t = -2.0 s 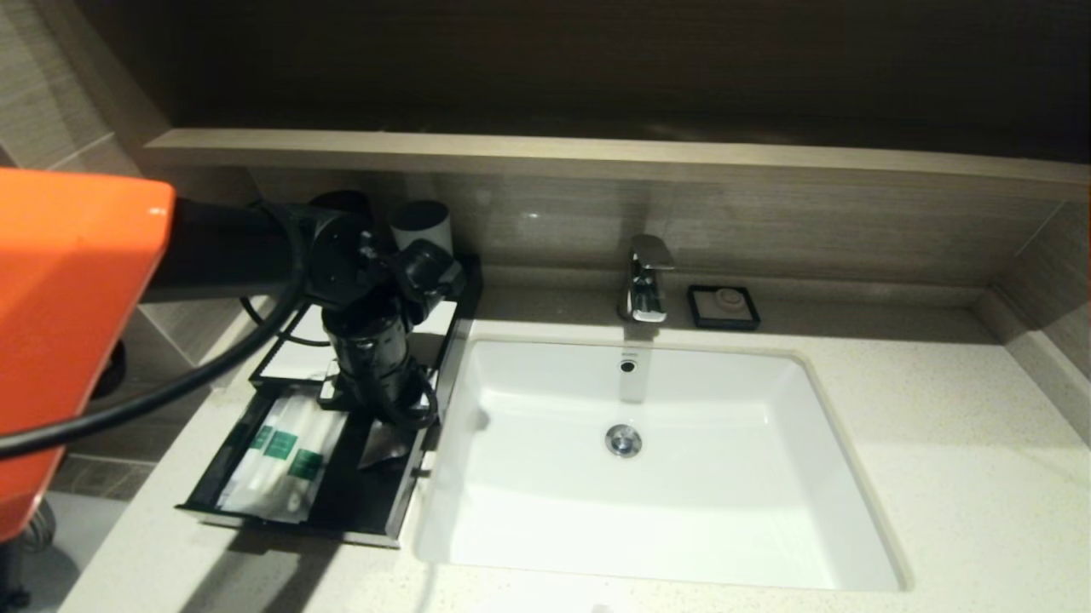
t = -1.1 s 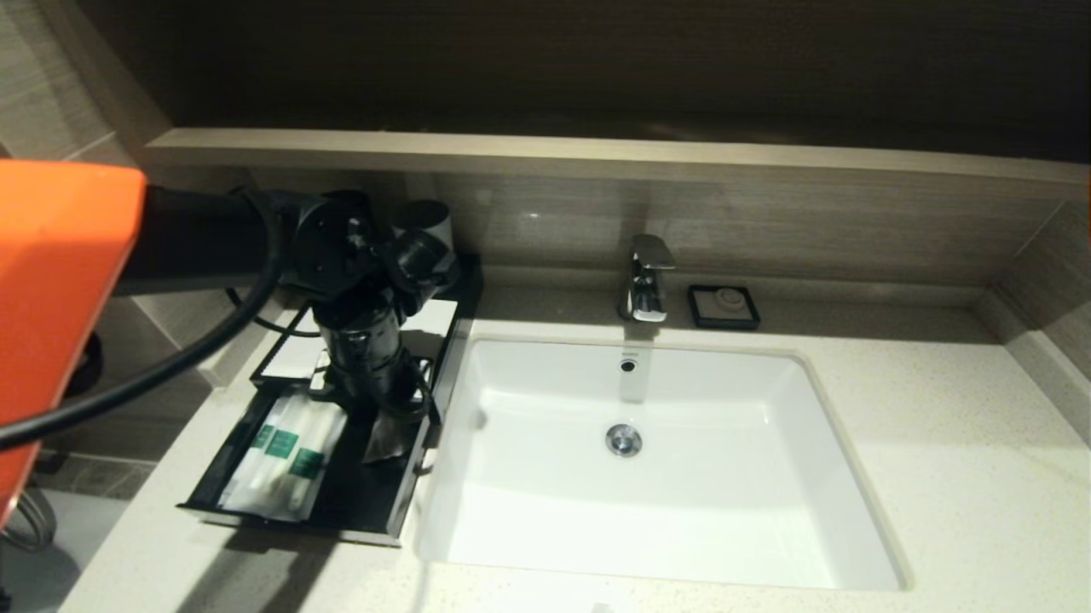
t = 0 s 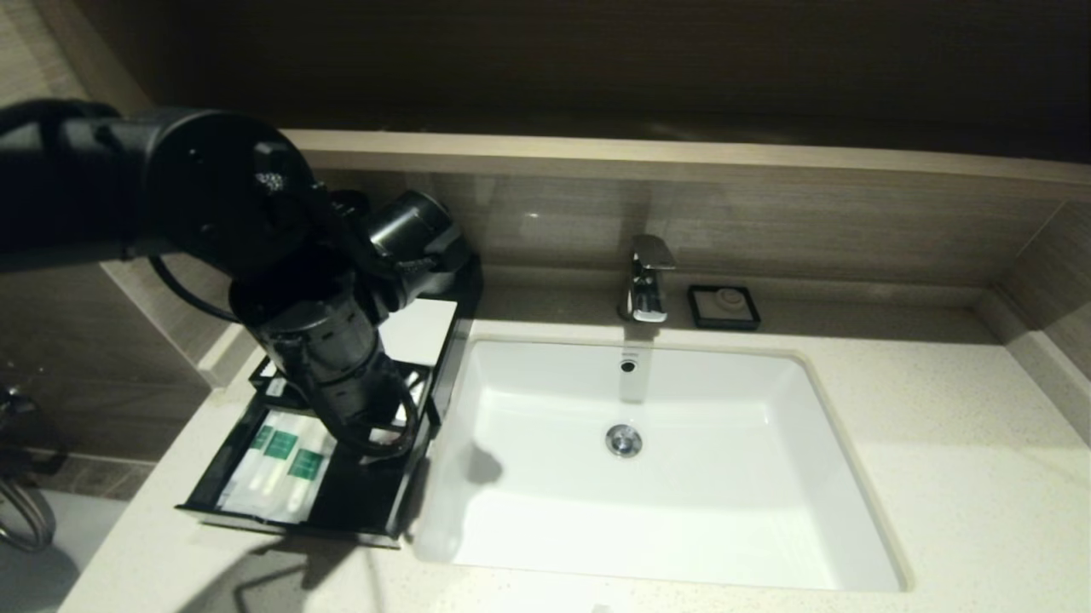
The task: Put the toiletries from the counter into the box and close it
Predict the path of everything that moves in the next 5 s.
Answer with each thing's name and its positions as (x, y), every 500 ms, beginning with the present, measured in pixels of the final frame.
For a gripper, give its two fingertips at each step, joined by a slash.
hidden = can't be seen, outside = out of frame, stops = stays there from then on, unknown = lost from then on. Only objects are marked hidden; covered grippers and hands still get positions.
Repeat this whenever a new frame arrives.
robot's left gripper: (333, 413)/(404, 429) (458, 485)/(460, 486) (552, 574)/(555, 576) outside outside outside outside (551, 611)/outside (537, 605)/outside stops

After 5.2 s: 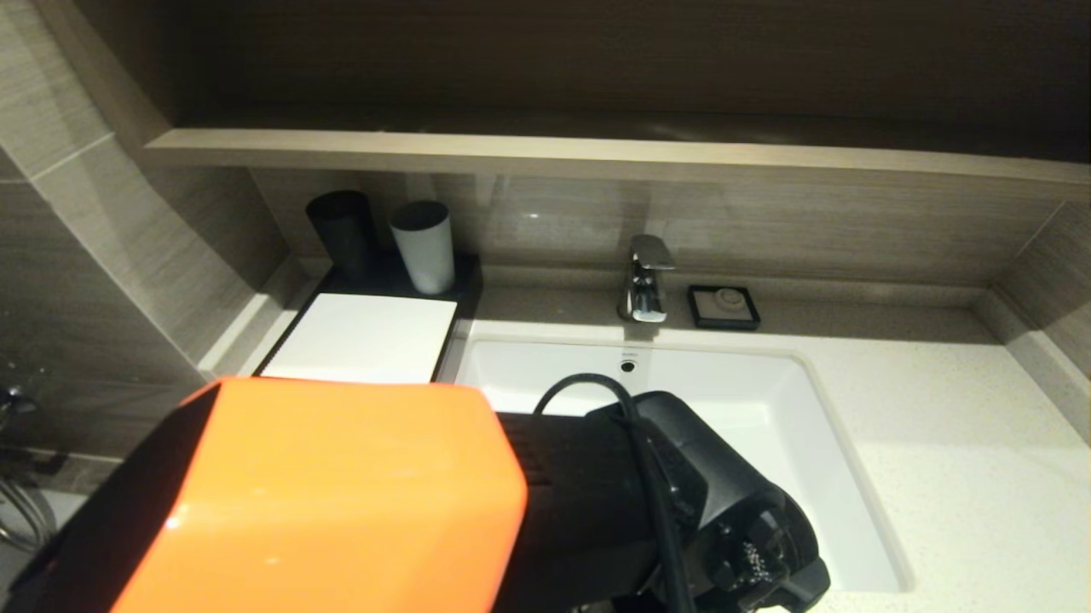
small white packet with green label: hidden hidden hidden hidden hidden (411, 404) (402, 414) (384, 434) (367, 454) (359, 463) (357, 466)
robot's left gripper: (536, 611)/outside outside outside (538, 554)/(540, 556) (480, 460)/(483, 461) (425, 400)/(428, 401) (381, 390)/(384, 390) (362, 419)/(364, 419) (355, 442)/(358, 442) (351, 455)/(353, 455) (336, 457)/(370, 459)

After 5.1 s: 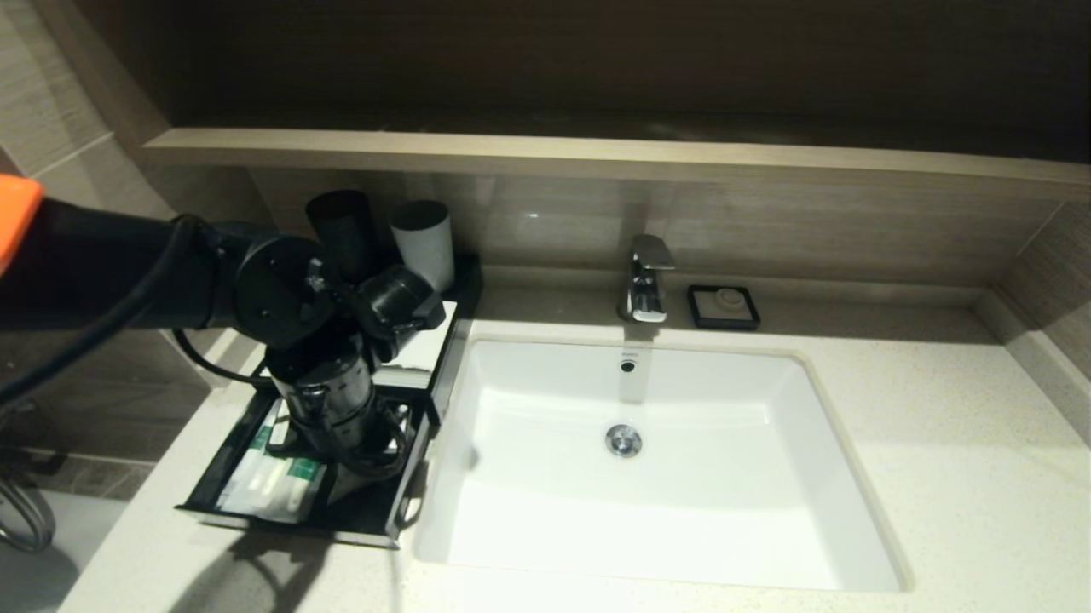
small white packet with green label: (356, 467) (358, 463) (358, 460) (358, 460) (358, 460) (358, 460) (358, 460) (358, 460) (358, 460) (362, 452) (368, 439)
black box drawer: (317, 460) (317, 460) (317, 460) (317, 460) (317, 460) (317, 460) (317, 460) (317, 460) (317, 460) (323, 450) (330, 432)
robot's left gripper: (327, 456)/(377, 460) (302, 432)/(387, 435) (250, 434)/(360, 436) (202, 492)/(285, 493) (236, 541)/(240, 541) (266, 557)/(269, 557) (260, 569)/(263, 568) (268, 563)/(271, 563) (286, 553)/(288, 552) (294, 534)/(297, 533) (304, 512)/(307, 512)

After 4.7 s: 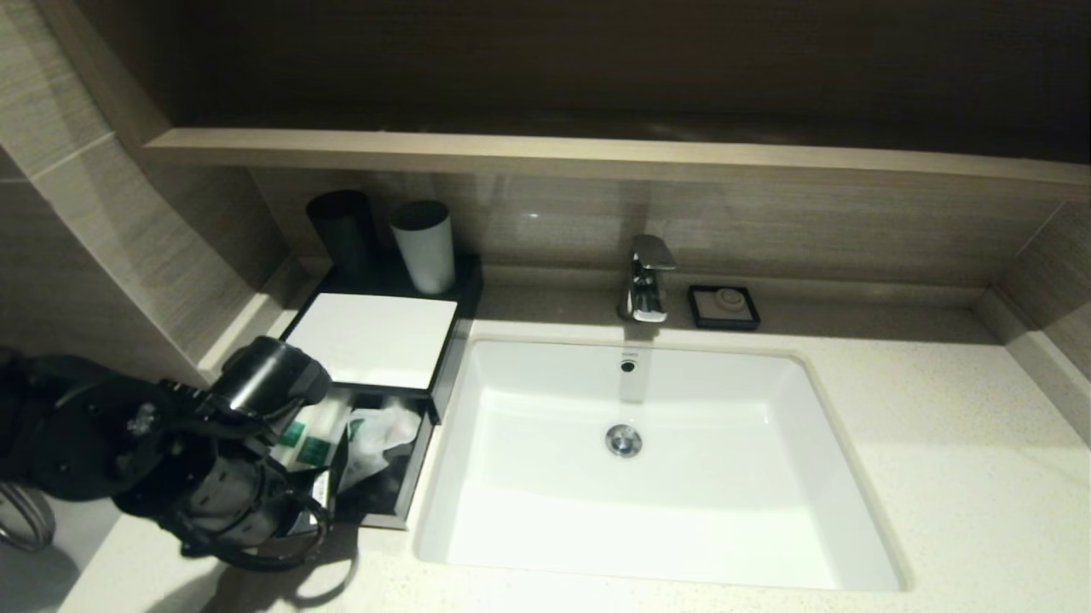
small translucent toiletry packet: (394, 427) (397, 413) (402, 397) hidden hidden hidden hidden hidden hidden hidden hidden
small white packet with green label: (365, 448) (370, 434) (377, 419) (382, 403) (385, 392) hidden hidden hidden hidden hidden hidden
black box drawer: (326, 444) (332, 426) (339, 407) (346, 390) (353, 374) (357, 362) stops
robot's left gripper: (297, 527)/(299, 526) (308, 507)/(311, 507) (319, 484)/(321, 483) (324, 461)/(327, 461) (331, 436)/(333, 435) (338, 420)/(340, 420) (341, 409)/(343, 409) (331, 403)/(333, 403) (269, 435)/(272, 435) (154, 494)/(158, 494) (54, 518)/(58, 517)

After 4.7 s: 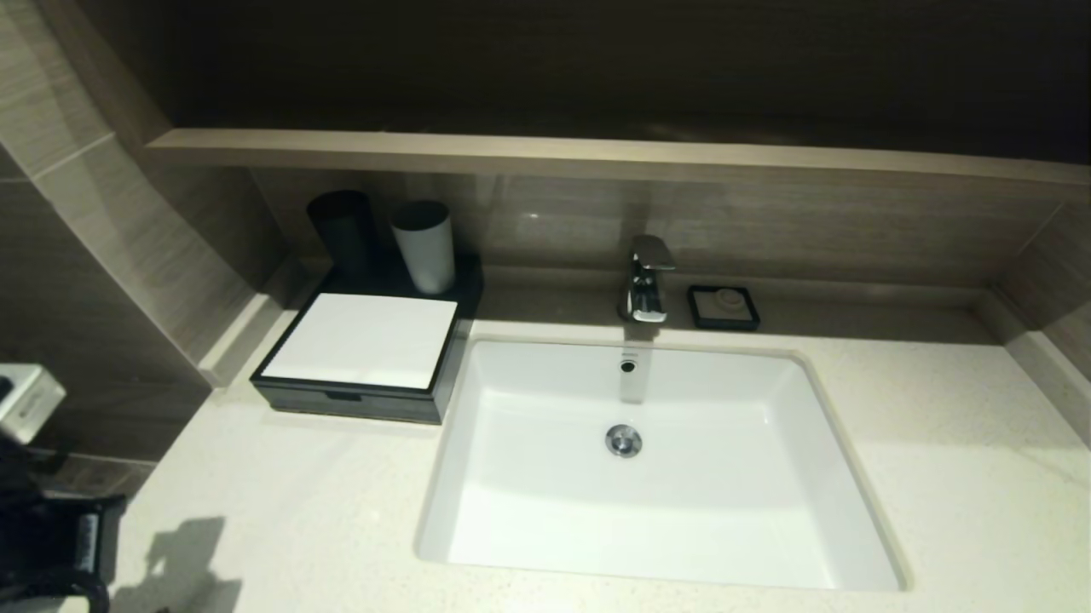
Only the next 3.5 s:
robot's left gripper: (111, 505)/(115, 505) (32, 542)/(36, 542) (3, 608)/(7, 608) outside outside outside outside outside

